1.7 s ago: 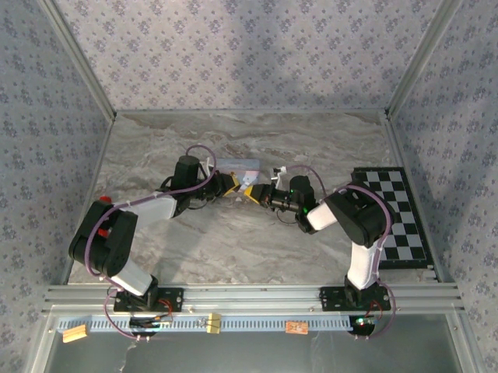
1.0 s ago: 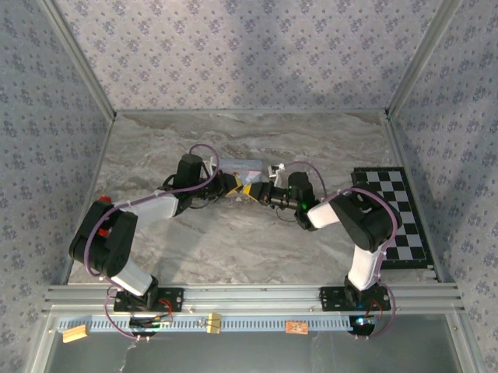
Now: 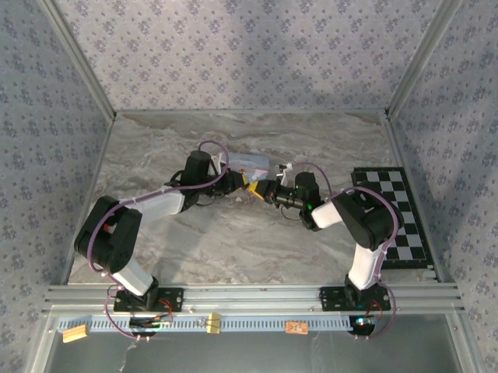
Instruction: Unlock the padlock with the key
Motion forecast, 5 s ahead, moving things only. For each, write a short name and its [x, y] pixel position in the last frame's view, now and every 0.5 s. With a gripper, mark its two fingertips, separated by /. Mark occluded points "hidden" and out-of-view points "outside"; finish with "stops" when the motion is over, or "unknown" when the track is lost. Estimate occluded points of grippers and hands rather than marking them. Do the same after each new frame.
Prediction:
light blue tin box: [247, 170] [245, 172] [242, 174] [240, 177] [237, 180] stops
small black padlock: [245, 179] [243, 183] [240, 188] [237, 192] [234, 195] stops
small metal key: [249, 185] [247, 189] [245, 193] [242, 198] [240, 203] [237, 203] stops
robot's left gripper: [246, 184]/[247, 183] [245, 186]/[247, 185] [242, 192]/[244, 191] [237, 196]/[238, 195] [235, 197]/[236, 195] [232, 197]/[233, 195] stops
robot's right gripper: [250, 186]/[250, 186] [249, 188]/[249, 188] [246, 191]/[250, 194] [242, 198]/[248, 194] [243, 221]/[249, 211] [240, 215]/[246, 205] [236, 212]/[242, 203] [236, 210]/[241, 203] stops

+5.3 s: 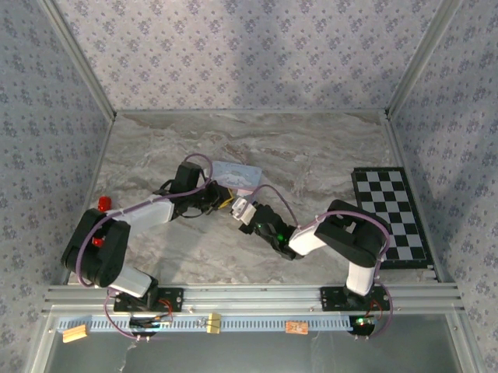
light blue tin box: [235, 182] [236, 180] [237, 179] [238, 180] [241, 183] [241, 183] [242, 183] [245, 182] stops
small black padlock: [230, 197] [231, 197] [233, 197] [235, 199] [238, 205] [238, 205] [239, 206] [243, 204] [247, 203] stops
small metal key: [236, 204] [237, 205] [239, 205] [242, 208] [243, 213] [244, 213] [245, 213] [249, 211] [254, 210] stops
robot's left gripper: [231, 199]/[232, 198] [232, 201]/[233, 199] [233, 200]/[235, 199] [235, 203]/[237, 202] [237, 208]/[239, 207] [228, 211]/[239, 204] [211, 200]/[226, 195] [206, 195]/[224, 189] [217, 181]/[232, 176] [212, 184]/[225, 179] [210, 185]/[223, 178]
robot's right gripper: [237, 206]/[238, 204] [238, 207]/[239, 207] [239, 207]/[240, 207] [240, 212]/[241, 212] [242, 217]/[243, 217] [243, 216]/[244, 215] [245, 215]/[245, 215] [249, 213]/[250, 213] [252, 212]/[253, 212] [256, 210]/[256, 210] [258, 211]/[258, 211]

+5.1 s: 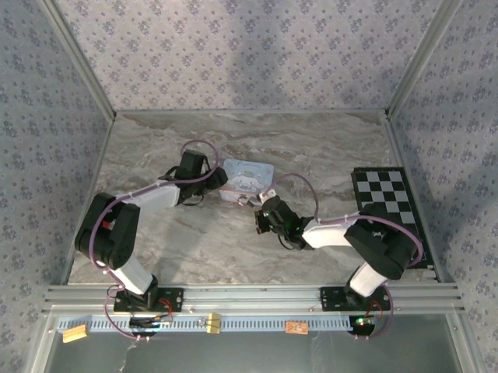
light blue tin box: [247, 182] [242, 180] [237, 180] [235, 180] [233, 181] [232, 181] stops
small black padlock: [250, 204] [250, 203] [244, 204] [244, 204] [243, 204] [240, 205] [239, 205] [240, 205] [244, 204] [245, 200] [247, 198]
small metal key: [257, 211] [256, 211] [251, 212] [251, 211] [249, 211] [247, 212] [245, 213] [245, 214] [247, 213] [249, 208] [251, 206]
robot's left gripper: [209, 185]/[222, 178] [205, 185]/[218, 178] [201, 190]/[214, 181] [199, 192]/[212, 184] [198, 194]/[211, 185] [197, 194]/[211, 186] [196, 196]/[209, 187] [194, 199]/[207, 190] [198, 202]/[212, 193] [202, 205]/[216, 195] [208, 206]/[222, 197]
robot's right gripper: [258, 212]/[258, 212] [259, 214]/[259, 213] [249, 216]/[256, 213] [250, 202]/[256, 200] [243, 207]/[249, 205] [241, 209]/[244, 207] [239, 210]/[241, 209] [243, 208]/[245, 207] [245, 206]/[247, 206] [246, 202]/[248, 201] [248, 198]/[249, 198]

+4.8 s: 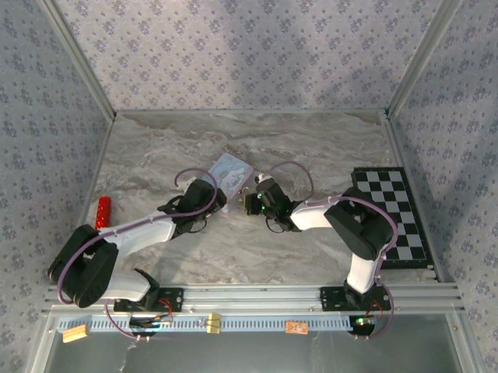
robot's right gripper: [248, 199]/[249, 199] [248, 199]/[250, 199] [246, 196]/[248, 197] [242, 192]/[244, 192] [245, 189]/[247, 189] [249, 194]/[250, 195] [249, 193]/[250, 193] [243, 191]/[244, 191] [245, 188]/[246, 188] [248, 188]/[249, 188] [248, 184]/[249, 184]

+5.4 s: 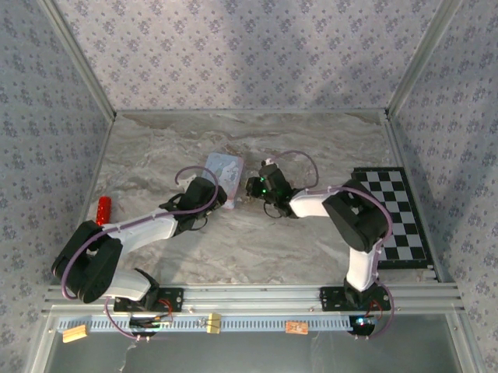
light blue tin box: [222, 180] [219, 170] [219, 160] [230, 148] stops
small black padlock: [251, 186] [283, 188] [312, 190] [322, 198] stops
small metal key: [251, 196] [284, 196] [313, 197] [323, 204] stops
robot's left gripper: [205, 203]/[220, 194] [196, 196]/[211, 188] [198, 175]/[213, 170] [205, 159]/[220, 158] [207, 153]/[223, 154] [207, 152]/[222, 154] [201, 157]/[221, 157] [151, 166]/[181, 162] [126, 190]/[154, 184] [130, 183]/[158, 178] [137, 180]/[164, 176]
robot's right gripper: [250, 182]/[251, 183] [278, 183]/[279, 183] [313, 191]/[314, 191] [320, 200]/[322, 200] [321, 197]/[322, 197] [323, 197]/[330, 200] [323, 186]/[337, 191] [323, 167]/[352, 166] [331, 185]/[359, 186] [326, 181]/[352, 179] [329, 178]/[355, 177]

